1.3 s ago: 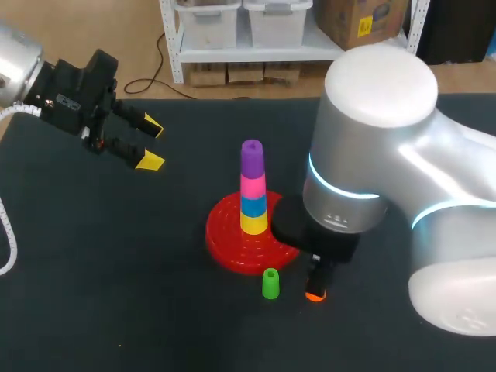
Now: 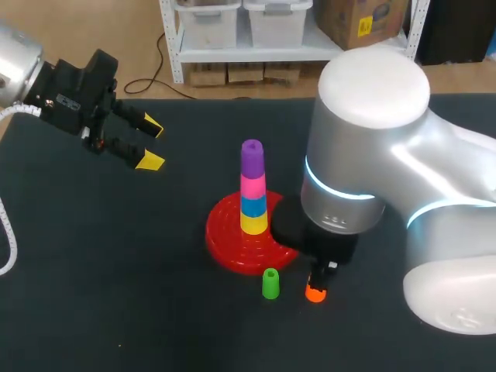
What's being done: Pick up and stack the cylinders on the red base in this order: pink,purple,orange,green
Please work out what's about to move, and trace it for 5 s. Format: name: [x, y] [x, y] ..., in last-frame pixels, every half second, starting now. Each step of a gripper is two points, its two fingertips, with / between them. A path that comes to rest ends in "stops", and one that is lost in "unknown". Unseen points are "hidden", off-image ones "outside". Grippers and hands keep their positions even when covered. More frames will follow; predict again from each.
orange cylinder: [315, 286] [314, 246] [313, 207] [307, 167] [283, 135] [263, 133] [250, 128] [251, 130] [252, 131] stops
robot's right gripper: [319, 283]/[323, 270] [319, 282]/[323, 268] [323, 238]/[327, 224] [307, 158]/[310, 143] [284, 122]/[287, 108] [262, 125]/[264, 111] [248, 122]/[251, 108] [245, 125]/[247, 112] [247, 130]/[250, 117] [249, 125]/[252, 113] [252, 126]/[255, 114]

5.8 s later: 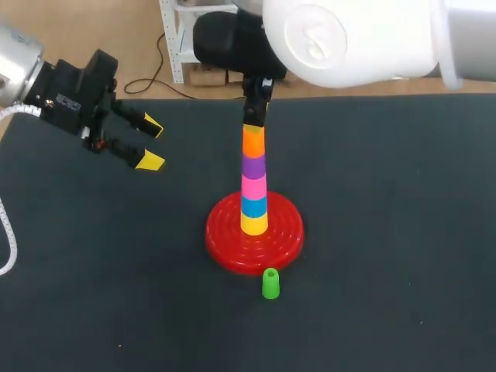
green cylinder: [270, 284] [270, 284] [270, 284] [270, 284] [270, 284] [270, 284] [270, 284] [270, 284] [270, 284] [271, 277] [272, 259]
robot's right gripper: [255, 130]/[259, 117] [253, 126]/[257, 109] [263, 149]/[268, 98] [280, 225]/[281, 173] [283, 270]/[284, 220] [286, 292]/[288, 244] [277, 297]/[279, 248] [278, 292]/[280, 261] [273, 283]/[275, 263] [271, 283]/[273, 268] [273, 258]/[274, 246]

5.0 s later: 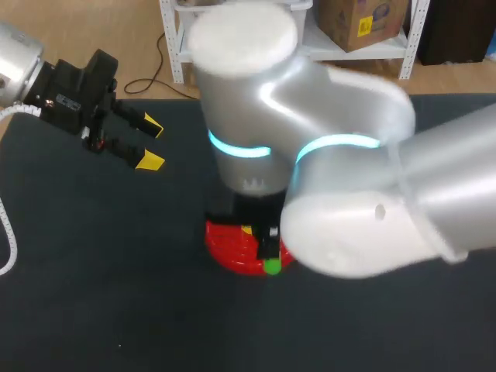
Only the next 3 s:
green cylinder: [272, 259] [268, 181] [258, 128] [253, 102] [255, 112] stops
robot's right gripper: [273, 258]/[274, 246] [270, 178]/[271, 165] [258, 100]/[259, 87] [255, 92]/[256, 80] [258, 104]/[260, 92] [256, 105]/[258, 93] [253, 106]/[255, 94]

